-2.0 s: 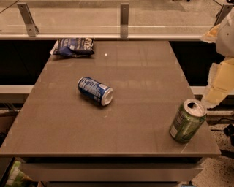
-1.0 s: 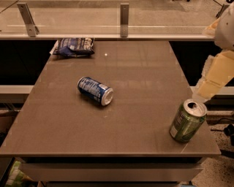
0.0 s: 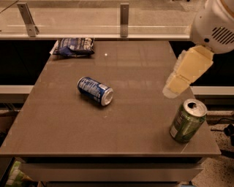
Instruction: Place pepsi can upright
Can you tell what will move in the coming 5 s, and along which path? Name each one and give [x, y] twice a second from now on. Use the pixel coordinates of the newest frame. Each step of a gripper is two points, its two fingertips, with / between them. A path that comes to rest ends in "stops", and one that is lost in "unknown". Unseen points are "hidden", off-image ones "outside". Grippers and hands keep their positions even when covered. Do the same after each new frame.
robot gripper: [169, 95]/[186, 32] [149, 93]/[173, 35] [131, 91]/[155, 38] [119, 93]/[147, 43] [106, 94]/[139, 47] [98, 96]/[135, 50] [97, 96]/[138, 51] [92, 98]/[134, 51] [83, 98]/[125, 51] [77, 98]/[118, 53] [75, 98]/[114, 57]

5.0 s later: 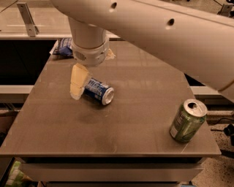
blue pepsi can: [95, 91] [95, 91] [95, 91] [95, 91] [95, 91] [98, 89] [98, 89] [98, 86] [98, 83] [97, 75] [97, 67]
robot gripper: [75, 98]/[114, 57] [79, 98]/[118, 60] [81, 98]/[119, 63] [81, 100]/[117, 67] [83, 101]/[113, 73] [89, 96]/[107, 77] [91, 95]/[105, 79] [91, 91]/[105, 76] [91, 88]/[106, 72] [90, 80]/[104, 66] [89, 72]/[102, 60]

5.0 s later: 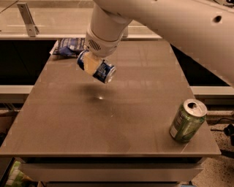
blue pepsi can: [97, 67] [93, 60] [90, 57] [87, 58] [85, 60] [84, 62] [85, 64] [85, 65] [85, 66] [86, 68] [87, 68]
robot gripper: [89, 72]/[102, 60] [86, 66]/[98, 53] [83, 63]/[94, 50] [80, 64]/[91, 50] [79, 66]/[89, 51] [79, 68]/[88, 53] [80, 70]/[88, 54] [81, 71]/[89, 56] [81, 73]/[89, 57] [82, 74]/[90, 58] [84, 74]/[92, 59]

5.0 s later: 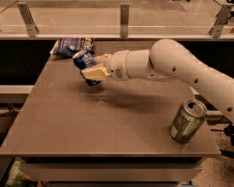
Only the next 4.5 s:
blue pepsi can: [87, 68] [89, 68] [91, 67] [92, 67] [94, 66] [95, 66] [96, 68] [96, 68] [95, 68] [93, 70]
robot gripper: [84, 74]/[92, 59] [86, 74]/[94, 59] [88, 73]/[95, 59] [89, 73]/[97, 58] [91, 72]/[98, 58] [93, 73]/[100, 59] [94, 74]/[101, 60] [94, 74]/[101, 60] [93, 74]/[100, 60] [91, 77]/[98, 62]

